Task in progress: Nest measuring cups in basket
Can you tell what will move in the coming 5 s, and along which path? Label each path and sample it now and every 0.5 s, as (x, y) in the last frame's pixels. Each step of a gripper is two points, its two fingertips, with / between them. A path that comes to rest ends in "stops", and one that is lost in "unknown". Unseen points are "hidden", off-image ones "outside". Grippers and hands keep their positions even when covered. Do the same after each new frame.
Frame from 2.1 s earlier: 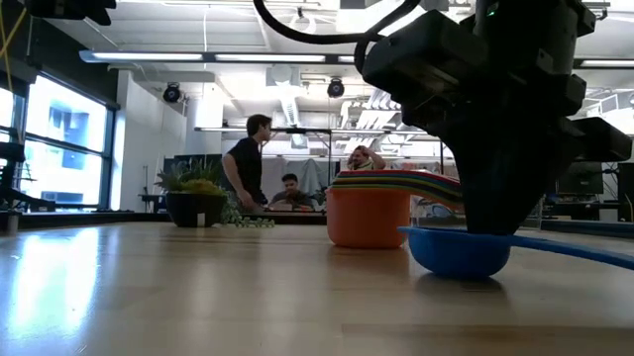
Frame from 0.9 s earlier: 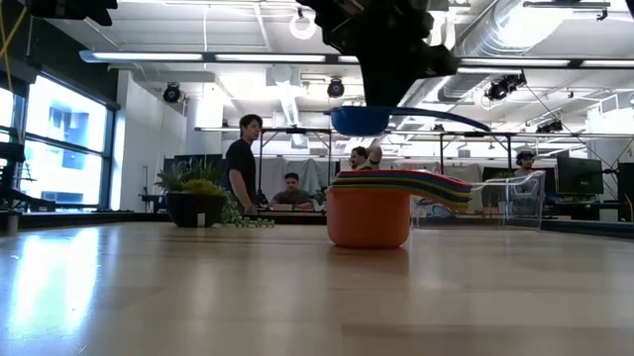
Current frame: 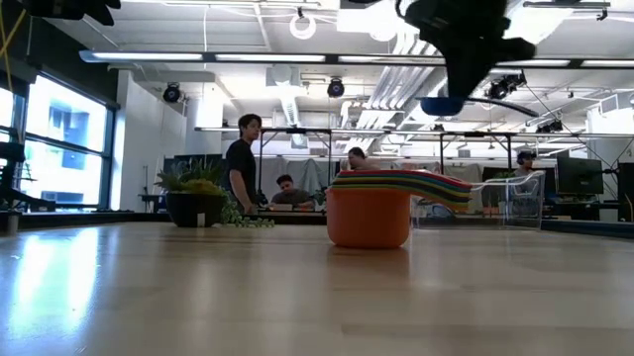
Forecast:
blue measuring cup: (454, 106) (426, 102) (392, 125) (387, 142) (386, 152) (386, 160) (383, 161) (382, 171) (381, 178) stops
robot's left gripper: (113, 24)/(119, 11) (118, 26)/(124, 14) (121, 34)/(126, 22) (121, 34)/(127, 22) (122, 34)/(128, 22) (123, 34)/(128, 22) (123, 34)/(128, 22) (123, 34)/(128, 22) (123, 34)/(128, 22) (122, 23)/(125, 10) (128, 1)/outside
robot's right gripper: (452, 105)/(452, 105) (430, 111)/(430, 111) (394, 135)/(395, 135) (387, 150)/(388, 150) (389, 162)/(389, 162) (388, 166)/(389, 166) (385, 169)/(386, 170) (383, 169)/(386, 170) (375, 157)/(386, 164) (355, 103)/(366, 114) (305, 12)/(314, 29)

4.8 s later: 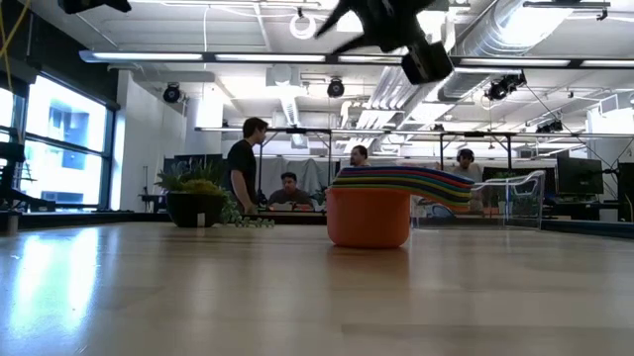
robot's left gripper: (131, 11)/outside outside (129, 20)/(123, 11) (119, 56)/(109, 48) (107, 52)/(95, 43) stops
robot's right gripper: (318, 44)/(328, 59) outside/(311, 13) outside/(310, 8) outside/(311, 8) outside outside outside (409, 22)/(419, 31) (403, 75)/(415, 83) (400, 86)/(428, 99) (393, 117)/(431, 129)

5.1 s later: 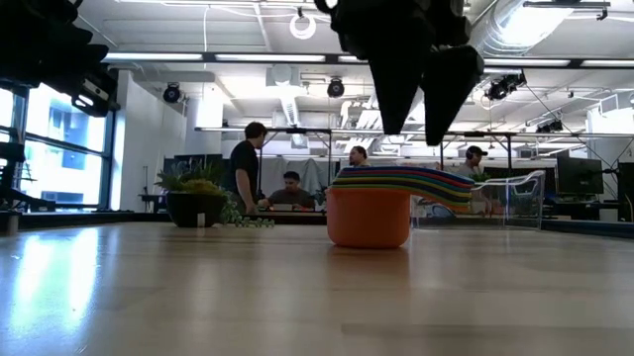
blue measuring cup: (381, 178) (381, 178) (381, 178) (381, 178) (381, 178) (379, 178) (375, 175) (371, 168) (369, 176) (358, 180) (352, 180)
orange measuring cup with nested colorful cups: (378, 206) (378, 206) (378, 206) (378, 206) (378, 206) (376, 206) (372, 203) (369, 198) (366, 204) (356, 207) (349, 206)
robot's right gripper: (394, 131)/(432, 141) (390, 182)/(432, 184) (397, 198)/(431, 195) (396, 211)/(430, 207) (401, 223)/(431, 218) (409, 224)/(428, 221) (411, 225)/(430, 222) (407, 209)/(426, 208) (398, 210)/(423, 208) (382, 218)/(406, 216) (383, 223)/(399, 223)

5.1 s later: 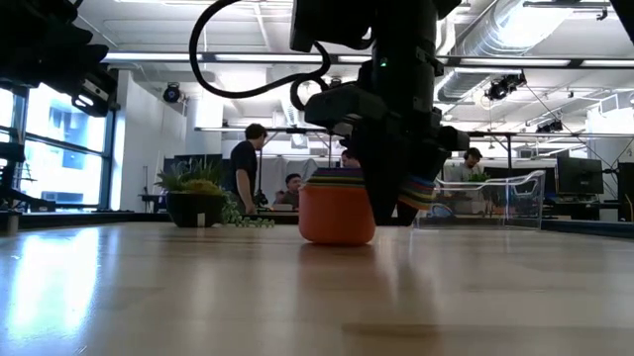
blue measuring cup: (351, 180) (346, 179) (343, 170) (348, 171) (357, 178) (358, 178) (361, 181) (359, 179) (355, 173) (361, 151) (377, 127)
orange measuring cup with nested colorful cups: (348, 206) (342, 205) (341, 197) (346, 200) (354, 206) (355, 206) (357, 207) (356, 205) (352, 198) (359, 175) (375, 148)
robot's right gripper: (384, 224)/(401, 223) (374, 222)/(393, 223) (367, 210)/(386, 212) (369, 206)/(390, 208) (378, 207)/(410, 211) (395, 203)/(415, 209) (399, 207)/(414, 210) (394, 207)/(411, 210) (383, 201)/(402, 204) (386, 175)/(404, 180) (393, 145)/(411, 150)

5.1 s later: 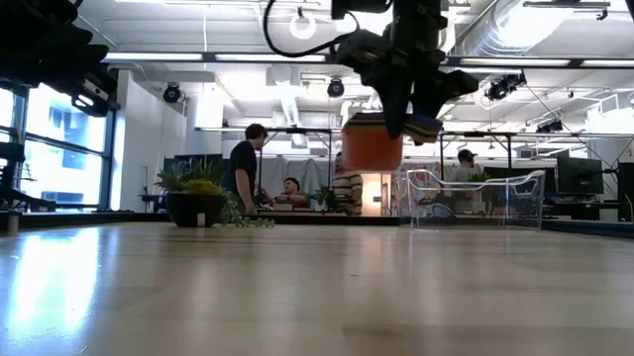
blue measuring cup: (380, 123) (404, 119) (424, 127) (440, 142) (442, 157) (448, 178) (452, 191) (455, 195) stops
orange measuring cup with nested colorful cups: (378, 142) (402, 135) (423, 140) (439, 154) (442, 170) (448, 191) (451, 205) (455, 210) stops
robot's right gripper: (395, 140)/(413, 145) (418, 129)/(430, 131) (448, 138)/(457, 138) (457, 152)/(466, 153) (460, 161)/(467, 162) (470, 189)/(477, 190) (475, 204)/(482, 204) (477, 203)/(489, 203) (442, 152)/(458, 158) (375, 71)/(389, 89) (398, 64)/(397, 94)

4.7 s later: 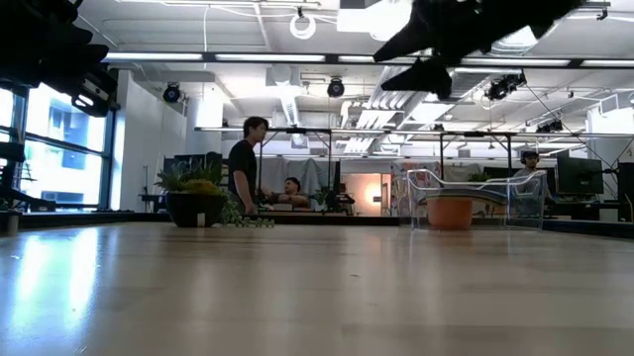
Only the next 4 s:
robot's right gripper: (370, 62)/(379, 87) (434, 69)/(426, 99) (481, 83)/(463, 109) (497, 115)/(479, 131) stops

